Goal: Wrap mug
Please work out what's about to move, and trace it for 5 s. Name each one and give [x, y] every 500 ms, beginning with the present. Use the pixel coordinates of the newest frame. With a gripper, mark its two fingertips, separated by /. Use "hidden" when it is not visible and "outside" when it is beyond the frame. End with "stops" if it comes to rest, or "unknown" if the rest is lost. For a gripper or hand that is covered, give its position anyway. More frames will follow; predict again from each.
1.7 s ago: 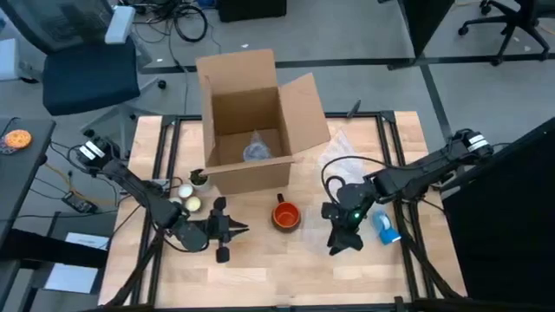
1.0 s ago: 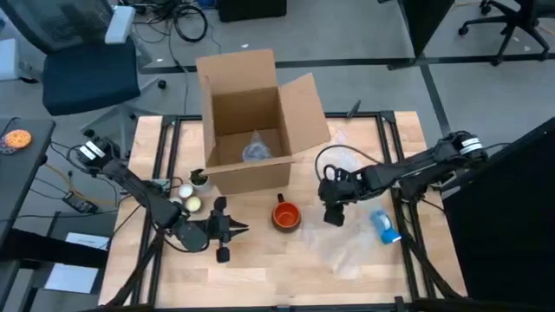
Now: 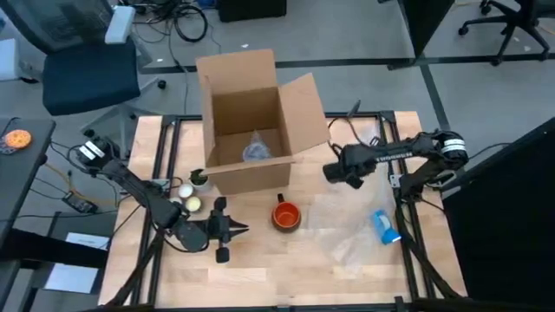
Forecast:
clear bubble wrap sheet: [350, 205] [355, 205] [359, 204] [359, 201] [355, 198] [348, 198] [345, 197] [340, 196] [334, 197] [329, 199] [328, 200]
left gripper: [249, 226]/[249, 230] [249, 226]/[249, 230] [249, 226]/[249, 230] [249, 226]/[249, 230] [249, 226]/[249, 230] [249, 226]/[249, 229] [253, 224]/[253, 227] [266, 227]/[266, 230] [279, 233]/[279, 238] [280, 234]/[279, 241] [269, 236]/[266, 245]
right gripper: [365, 159]/[368, 162] [379, 148]/[381, 151] [384, 145]/[386, 148] [375, 152]/[377, 155] [355, 151]/[356, 154] [346, 156]/[348, 159] [352, 172]/[354, 175] [349, 181]/[351, 184] [340, 186]/[343, 189] [326, 193]/[330, 198] [306, 207]/[310, 215]

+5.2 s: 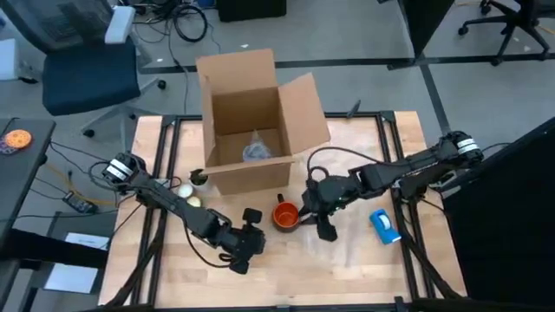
gray mug with red interior: [286, 216] [286, 216] [286, 216] [286, 216] [285, 217] [290, 215] [311, 204] [298, 217] [301, 218] [311, 213] [310, 213]
clear bubble wrap sheet: [328, 200] [328, 200] [328, 200] [328, 200] [328, 200] [328, 200] [328, 201] [326, 203] [321, 209] [314, 217] [312, 218]
right gripper: [297, 215]/[300, 224] [286, 224]/[291, 235] [282, 221]/[289, 233] [284, 219]/[290, 228] [285, 222]/[289, 230] [291, 223]/[293, 227] [312, 213]/[313, 217] [300, 226]/[301, 230] [302, 227]/[303, 231] [311, 222]/[312, 226] [310, 223]/[310, 227]

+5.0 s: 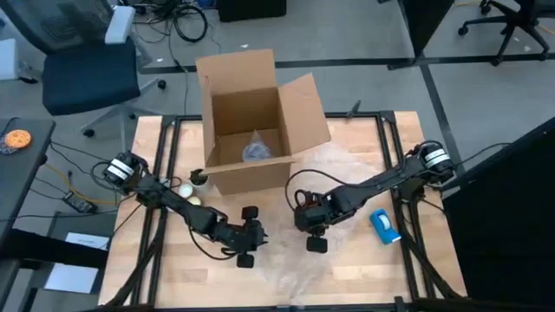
gray mug with red interior: [310, 213] [309, 216] [304, 225] stops
left gripper: [268, 236]/[268, 243] [251, 237]/[249, 247] [240, 230]/[240, 242] [244, 236]/[241, 247] [256, 240]/[252, 249] [265, 236]/[262, 242] [267, 237]/[265, 243] [271, 240]/[269, 246] [274, 243]/[272, 249] [278, 246]/[276, 252] [281, 248]/[279, 254]
right gripper: [310, 223]/[310, 227] [309, 225]/[310, 230] [306, 234]/[307, 238] [305, 232]/[307, 241] [308, 231]/[309, 243] [305, 257]/[304, 269] [326, 264]/[323, 277] [325, 274]/[322, 286] [324, 283]/[321, 295] [319, 290]/[316, 301] [309, 292]/[307, 303]

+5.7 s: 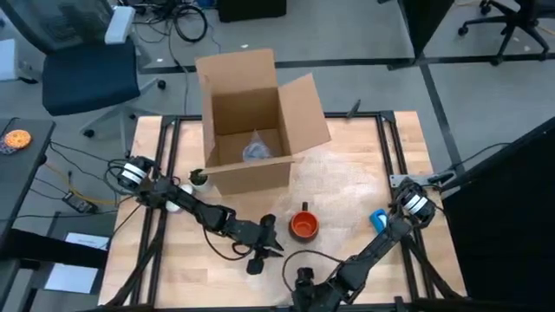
clear bubble wrap sheet: [317, 224] [317, 224] [317, 224] [315, 217] [315, 212] [316, 210] [316, 208] [316, 212] [315, 219] [313, 225] [312, 226]
left gripper: [284, 250]/[284, 257] [285, 250]/[284, 257] [276, 264]/[273, 271] [251, 288]/[248, 294] [251, 280]/[248, 287] [250, 268]/[248, 276] [247, 257]/[245, 266] [246, 249]/[244, 259] [243, 248]/[242, 257] [255, 271]/[254, 278] [259, 266]/[257, 271]
right gripper: [294, 296]/[293, 306] [292, 291]/[292, 297] [291, 286]/[290, 290] [290, 266]/[289, 269] [290, 252]/[289, 255] [295, 242]/[294, 245] [301, 233]/[300, 236] [297, 242]/[296, 246] [294, 258]/[294, 267] [317, 244]/[313, 254] [328, 237]/[324, 248]

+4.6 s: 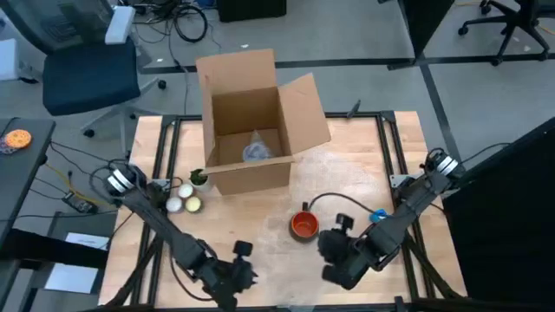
gray mug with red interior: [304, 225] [304, 225] [301, 225] [300, 224] [297, 225] [291, 225] [286, 225] stops
clear bubble wrap sheet: [312, 226] [312, 226] [307, 228] [304, 230] [303, 230] [300, 232] [298, 233] stops
left gripper: [258, 276]/[257, 283] [259, 263]/[258, 268] [249, 237]/[248, 241] [249, 239]/[249, 242] [251, 244]/[251, 248] [248, 242]/[248, 245] [246, 239]/[246, 242] [244, 234]/[244, 238] [243, 229]/[244, 233] stops
right gripper: [323, 239]/[318, 250] [330, 237]/[325, 248] [330, 236]/[326, 247] [329, 230]/[325, 241] [322, 224]/[319, 235] [313, 221]/[312, 232] [303, 217]/[305, 228] [298, 215]/[302, 226] [295, 214]/[301, 223] [295, 215]/[301, 223] [297, 219]/[301, 225]

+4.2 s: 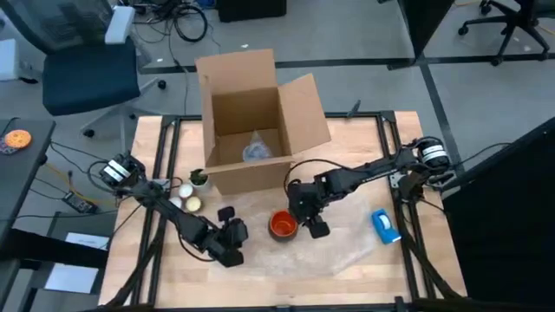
left gripper: [243, 227]/[244, 231] [243, 226]/[244, 229] [244, 225]/[244, 228] [244, 224]/[245, 228] [244, 224]/[245, 227] [244, 223]/[245, 227] [244, 220]/[245, 224] [244, 217]/[245, 221] [245, 214]/[246, 217] [244, 215]/[245, 219] [243, 217]/[243, 221]
right gripper: [294, 213]/[301, 222] [296, 217]/[301, 224] [298, 220]/[301, 226] [299, 224]/[301, 229] [299, 227]/[301, 231] [303, 221]/[306, 227] [317, 215]/[319, 225] [345, 243]/[343, 255] [365, 254]/[361, 265] [352, 253]/[348, 263] [332, 251]/[329, 260]

